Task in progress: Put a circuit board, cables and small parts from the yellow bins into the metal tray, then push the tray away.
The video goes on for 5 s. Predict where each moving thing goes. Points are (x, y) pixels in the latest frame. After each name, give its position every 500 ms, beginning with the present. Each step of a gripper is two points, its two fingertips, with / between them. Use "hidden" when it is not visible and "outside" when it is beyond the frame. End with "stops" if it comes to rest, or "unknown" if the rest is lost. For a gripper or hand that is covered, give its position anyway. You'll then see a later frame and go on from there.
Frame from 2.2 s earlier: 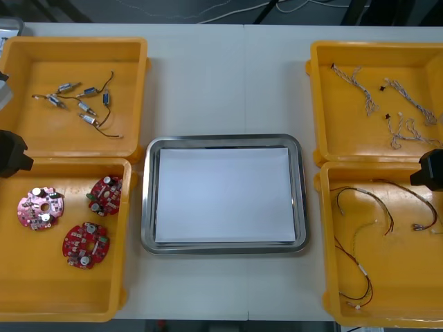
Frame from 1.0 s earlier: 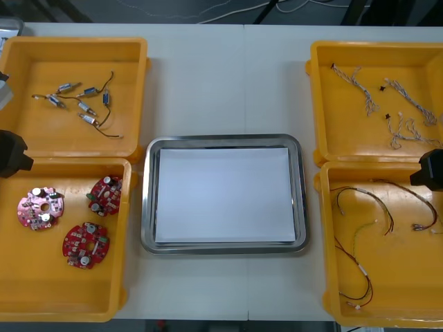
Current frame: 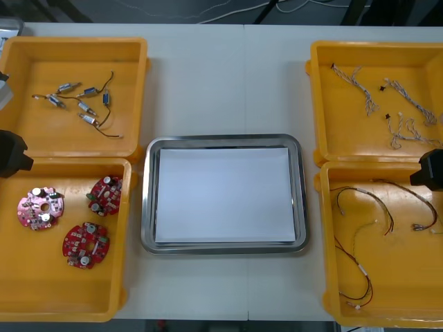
robot's left gripper: (29, 165)/(1, 161) (29, 165)/(1, 161) (29, 165)/(1, 161) (29, 165)/(1, 161) (28, 175)/(1, 171) (26, 183)/outside (43, 206)/(16, 207) (57, 222)/(32, 226) (71, 233)/(46, 236) (76, 239)/(50, 244) (94, 246)/(69, 250)
robot's right gripper: (412, 183)/(438, 184) (412, 183)/(438, 184) (412, 183)/(438, 184) (412, 183)/(438, 184) (407, 188)/(432, 190) (392, 196)/(416, 201) (383, 218)/(407, 228) (372, 230)/(397, 237) (349, 237)/(372, 243) (346, 242)/(369, 248) (344, 240)/(367, 246)

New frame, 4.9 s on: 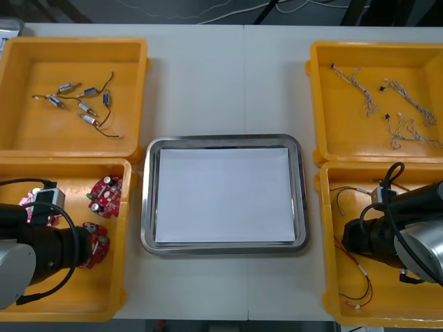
red round circuit board: (86, 245) (87, 244) (87, 244) (86, 245) (85, 245) (82, 244) (73, 244) (63, 243) (51, 242) (45, 242) (44, 243)
red, black and yellow cable: (358, 266) (358, 266) (358, 265) (364, 255) (373, 244) (376, 241) stops
robot's left gripper: (89, 245)/(64, 249) (96, 255)/(72, 260) (95, 254)/(71, 259) (99, 255)/(75, 259) (95, 258)/(80, 260) (90, 258)/(83, 259) (84, 258)/(76, 259) (66, 258)/(58, 259) (52, 256)/(45, 257) (60, 257)/(39, 260) (47, 258)/(24, 262)
robot's right gripper: (345, 241)/(367, 247) (352, 241)/(358, 243) (357, 240)/(357, 240) (367, 231)/(368, 231) (392, 221)/(392, 221) (385, 217)/(408, 222) (388, 224)/(413, 225) (381, 228)/(404, 230) (382, 236)/(405, 237) (373, 240)/(396, 241) (375, 240)/(391, 241)

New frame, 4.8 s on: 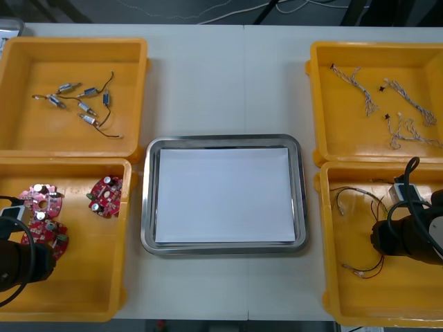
red round circuit board: (44, 243) (44, 243) (44, 243) (44, 243) (44, 243) (44, 243) (44, 243) (44, 243) (44, 243) (41, 239) (34, 228)
red, black and yellow cable: (376, 240) (382, 240) (387, 239) (401, 234) (413, 207) (413, 203) (411, 196) (404, 193) (394, 192) (388, 192) (388, 192)
robot's left gripper: (53, 263)/(30, 266) (45, 249)/(21, 253) (46, 234)/(24, 249) (34, 228)/(13, 246) (54, 224)/(38, 245) (60, 225)/(47, 246) (65, 223)/(53, 244) (68, 228)/(56, 247) (65, 234)/(56, 246) (61, 240)/(59, 243) (51, 239)/(48, 242)
robot's right gripper: (373, 240)/(395, 241) (380, 241)/(380, 241) (385, 246)/(386, 246) (404, 237)/(405, 237) (421, 209)/(421, 209) (420, 204)/(420, 204) (420, 197)/(421, 196) (409, 190)/(409, 190) (393, 188)/(394, 187) stops

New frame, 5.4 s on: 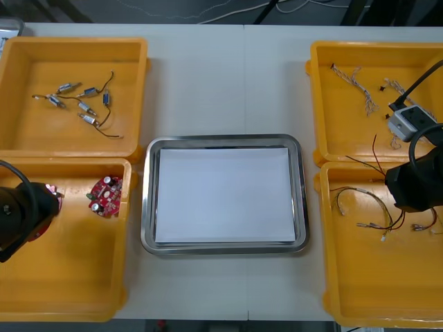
red round circuit board: (29, 219) (80, 196) (116, 196) (131, 194) (144, 189) (165, 202) hidden hidden hidden hidden hidden
robot's left gripper: (46, 216)/(43, 219) (100, 207)/(96, 209) (132, 211)/(128, 212) (145, 209)/(141, 209) (158, 206)/(154, 206) (172, 218)/(168, 218) (184, 223)/(180, 223) (181, 228)/(177, 228) (179, 232)/(176, 232) (189, 228)/(185, 228) (193, 228)/(189, 228)

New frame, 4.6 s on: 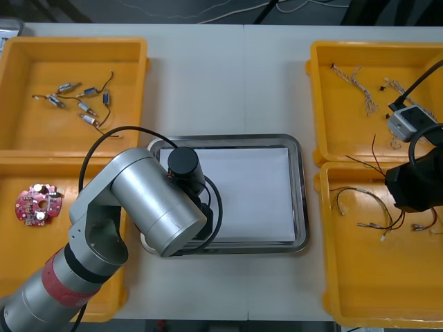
red, black and yellow cable: (388, 192) (388, 192) (388, 192) (388, 192) (388, 192) (371, 193) (349, 195) (322, 196) (272, 199) (259, 212) (261, 220)
robot's left gripper: (189, 227)/(185, 227) (193, 228)/(189, 228) (189, 225)/(185, 225) (194, 224)/(181, 224) (199, 224)/(177, 223) (201, 217)/(177, 217) (165, 187)/(140, 191) (122, 156)/(97, 163) (86, 144)/(59, 147) (66, 147)/(40, 150) (64, 147)/(38, 148)
robot's right gripper: (390, 189)/(391, 189) (390, 189)/(391, 189) (390, 189)/(391, 189) (390, 189)/(391, 189) (390, 189)/(391, 189) (390, 189)/(391, 189) (373, 194)/(373, 194) (320, 192)/(320, 191) (273, 195)/(273, 194) (260, 211)/(260, 211) (263, 217)/(263, 217)

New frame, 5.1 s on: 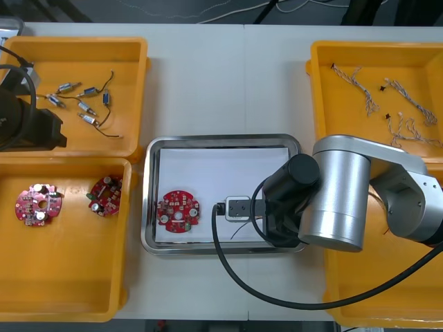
red, black and yellow cable: (262, 221) (259, 221) (254, 215) stops
small silver part with wire: (94, 123) (94, 123) (94, 123) (94, 123) (94, 123) (93, 124) (92, 125) (91, 125) (85, 124) (76, 118) (77, 113)
small blue part with wire: (106, 104) (106, 104) (106, 104) (106, 104) (106, 104) (106, 104) (106, 105) (106, 108) (103, 115) (101, 119) (104, 114)
robot's left gripper: (64, 144)/(39, 145) (70, 123)/(46, 125) (58, 114)/(33, 119) (72, 105)/(52, 117) (84, 108)/(68, 123) (94, 117)/(79, 131) (100, 123)/(86, 136) (96, 129)/(93, 131) (84, 128)/(81, 130) (76, 121)/(73, 123) (81, 112)/(78, 114)
robot's right gripper: (267, 219)/(267, 218) (267, 226)/(267, 215) (273, 228)/(273, 208) (295, 200)/(300, 180) (317, 172)/(331, 158) (361, 160)/(381, 155) (395, 148)/(418, 151) (418, 138)/(441, 144) (419, 127)/(440, 126) (408, 110)/(426, 106) (414, 115)/(431, 108)

